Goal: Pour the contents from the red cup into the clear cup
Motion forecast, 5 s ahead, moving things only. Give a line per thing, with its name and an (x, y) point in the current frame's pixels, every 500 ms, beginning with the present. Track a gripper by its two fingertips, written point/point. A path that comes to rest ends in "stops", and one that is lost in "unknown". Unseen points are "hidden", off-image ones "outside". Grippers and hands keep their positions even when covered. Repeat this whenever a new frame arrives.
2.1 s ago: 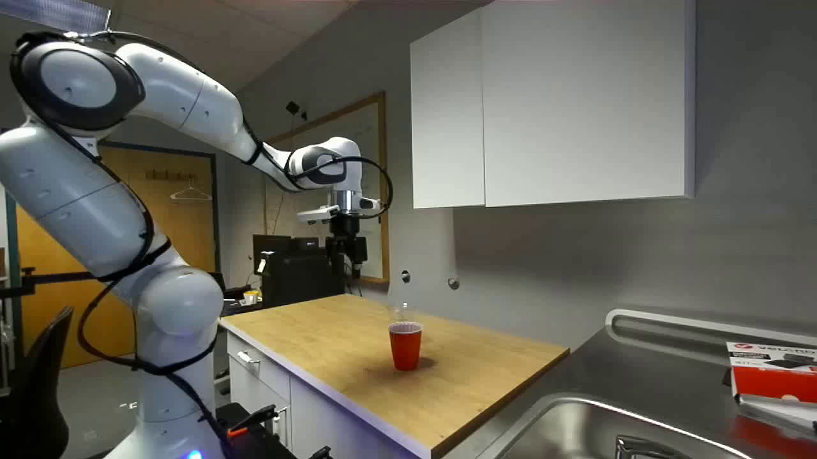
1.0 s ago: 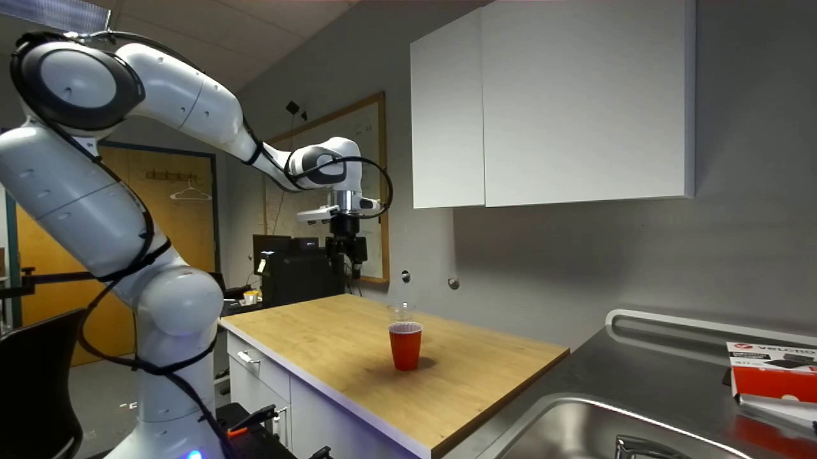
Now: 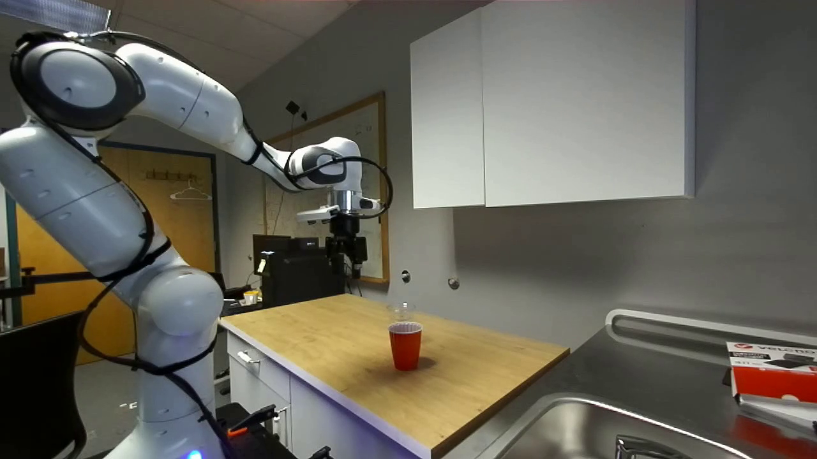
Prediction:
red plastic cup: (406, 346) (406, 346) (406, 346) (406, 346) (406, 346) (406, 346) (405, 346) (406, 338) (409, 323) (410, 310) (411, 297)
gripper: (356, 278)/(337, 276) (357, 279)/(338, 277) (379, 287)/(362, 284) (400, 304)/(386, 298) (408, 323)/(395, 315) (411, 342)/(400, 332) (412, 350)/(405, 342) (412, 341)/(411, 340) (412, 310)/(411, 309) (411, 283)/(411, 283) (407, 277)/(407, 277)

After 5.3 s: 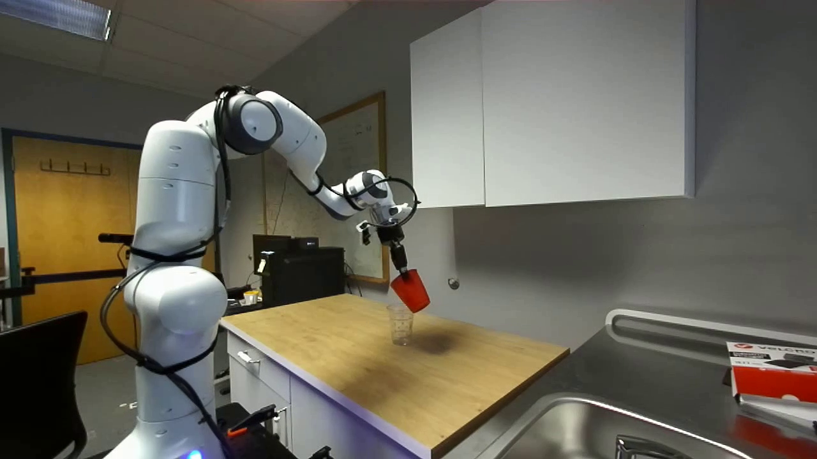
red plastic cup: (411, 291) (415, 289) (418, 288) (411, 287) (402, 286) (403, 282) (406, 277) (407, 277) (407, 276) (410, 268) (410, 264)
small brown pieces: hidden hidden hidden hidden hidden hidden hidden hidden (397, 320) (401, 335) (401, 336)
gripper: (408, 279)/(408, 279) (411, 281)/(411, 281) (413, 275)/(413, 276) (403, 276)/(403, 277) (391, 275)/(391, 276) (390, 270)/(391, 271) (395, 264)/(396, 266) (395, 268)/(395, 269) (395, 267)/(396, 268) (396, 259)/(397, 261) (397, 256)/(397, 257)

